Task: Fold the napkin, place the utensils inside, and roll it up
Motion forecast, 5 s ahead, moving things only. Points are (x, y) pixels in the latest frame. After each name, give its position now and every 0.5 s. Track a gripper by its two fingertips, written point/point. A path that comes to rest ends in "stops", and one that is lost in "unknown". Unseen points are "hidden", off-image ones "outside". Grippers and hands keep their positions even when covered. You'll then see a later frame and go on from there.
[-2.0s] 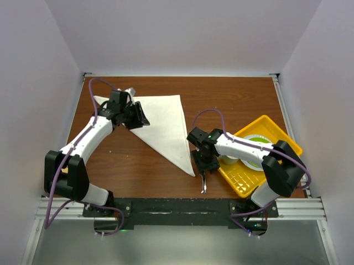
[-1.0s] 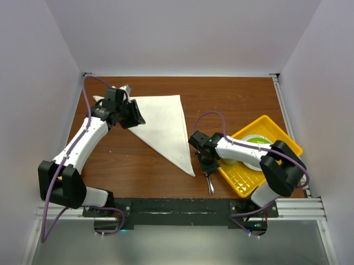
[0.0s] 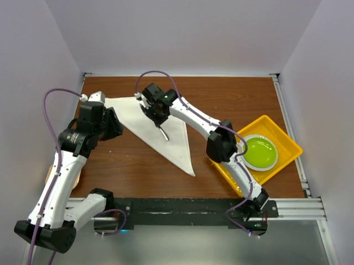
silver table knife: (157, 124) (141, 125) (141, 126) (138, 128) (136, 130) stops
robot's left gripper: (113, 131)/(123, 128) (111, 134)/(121, 131) (110, 133)/(120, 131) (109, 134)/(119, 132) (108, 134)/(118, 132) (108, 134)/(119, 132) (116, 127)/(126, 121) (101, 113)/(109, 106) (98, 106)/(104, 100) (95, 101)/(100, 97) (100, 100)/(100, 100)
robot's right gripper: (157, 125)/(158, 125) (142, 125)/(142, 125) (142, 127)/(142, 127) (141, 130)/(141, 130) (139, 130)/(139, 130) (140, 130)/(140, 130) (157, 118)/(162, 115) (189, 135)/(195, 133) (183, 125)/(188, 123) (185, 123)/(189, 122) (187, 128)/(191, 127)

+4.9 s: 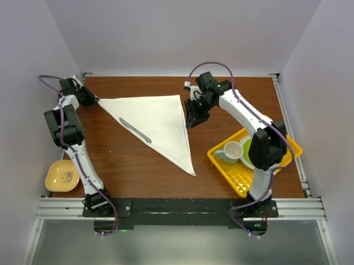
robot's left gripper: (98, 100)/(98, 99) (114, 97)/(114, 97) (127, 112)/(128, 112) (137, 117)/(138, 117) (142, 125)/(143, 125) (142, 129)/(142, 128) (141, 130)/(142, 130) (138, 125)/(144, 122) (143, 124)/(143, 124) (145, 132)/(146, 132) (139, 104)/(139, 104)
robot's right gripper: (187, 127)/(191, 126) (190, 132)/(194, 131) (192, 137)/(196, 136) (193, 138)/(197, 138) (193, 139)/(197, 138) (193, 140)/(197, 140) (193, 141)/(197, 140) (193, 142)/(197, 141) (187, 136)/(191, 135) (184, 135)/(188, 135) (152, 122)/(152, 122)

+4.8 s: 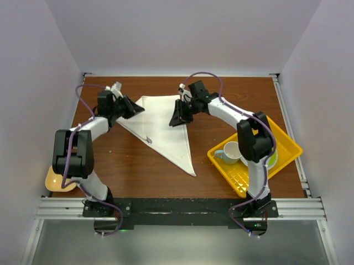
robot's left gripper: (143, 110)/(143, 109) (140, 106)/(140, 106) (141, 104)/(141, 104) (142, 102)/(142, 102) (142, 101)/(143, 101) (136, 86)/(140, 83) (181, 141)/(187, 145) (185, 173)/(189, 182) (191, 172)/(194, 178) (191, 163)/(191, 163) (169, 128)/(169, 128)
robot's right gripper: (169, 125)/(172, 126) (135, 127)/(135, 127) (139, 137)/(139, 137) (139, 137)/(139, 137) (139, 138)/(139, 138) (141, 130)/(144, 131) (209, 118)/(220, 119) (230, 129)/(243, 131) (226, 132)/(238, 134) (221, 132)/(233, 134) (216, 124)/(227, 127)

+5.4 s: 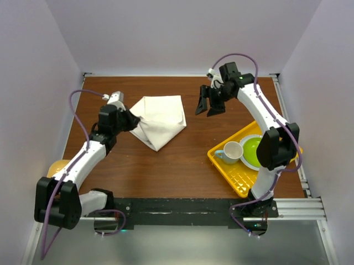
robot's left gripper: (139, 119)/(139, 119) (125, 118)/(125, 118) (125, 118)/(125, 118) (127, 118)/(127, 118) (128, 119)/(128, 119) (128, 121)/(128, 121) (125, 120)/(126, 119) (119, 120)/(126, 115) (122, 121)/(132, 117) (123, 118)/(131, 115) (128, 116)/(128, 116)
robot's right gripper: (196, 114)/(206, 115) (190, 117)/(200, 118) (184, 121)/(192, 122) (171, 109)/(175, 110) (164, 109)/(168, 111) (168, 118)/(171, 119) (169, 114)/(174, 115) (167, 106)/(172, 108) (170, 112)/(175, 113) (172, 114)/(175, 114) (173, 114)/(175, 115)

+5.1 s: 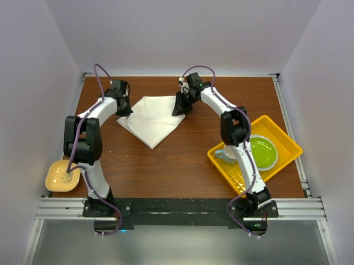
robot's left gripper: (128, 115)/(128, 115) (129, 108)/(129, 108) (128, 112)/(128, 112) (125, 115)/(125, 115) (116, 120)/(122, 118) (136, 119)/(136, 119) (133, 126)/(133, 126) (123, 118)/(128, 116) (122, 138)/(127, 131) (115, 141)/(119, 134) (99, 139)/(103, 132)
robot's right gripper: (173, 115)/(175, 115) (176, 117)/(178, 118) (181, 118)/(182, 119) (182, 119)/(182, 119) (181, 112)/(185, 113) (172, 109)/(173, 110) (177, 125)/(178, 125) (175, 120)/(181, 122) (153, 124)/(168, 115) (139, 136)/(149, 122) (133, 143)/(138, 133)

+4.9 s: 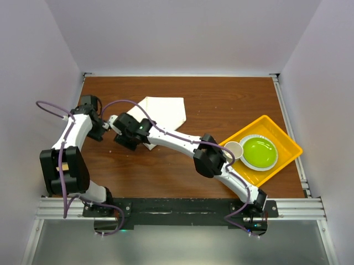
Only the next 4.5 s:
robot's left gripper: (102, 139)/(106, 132) (97, 141)/(101, 133) (98, 142)/(101, 134) (99, 142)/(103, 135) (110, 138)/(115, 131) (121, 135)/(126, 127) (125, 135)/(130, 126) (131, 135)/(135, 127) (135, 131)/(135, 130) (135, 131)/(135, 131)
robot's right gripper: (132, 144)/(138, 132) (135, 141)/(138, 133) (135, 140)/(138, 133) (136, 137)/(138, 133) (137, 135)/(137, 135) (138, 135)/(138, 135) stops

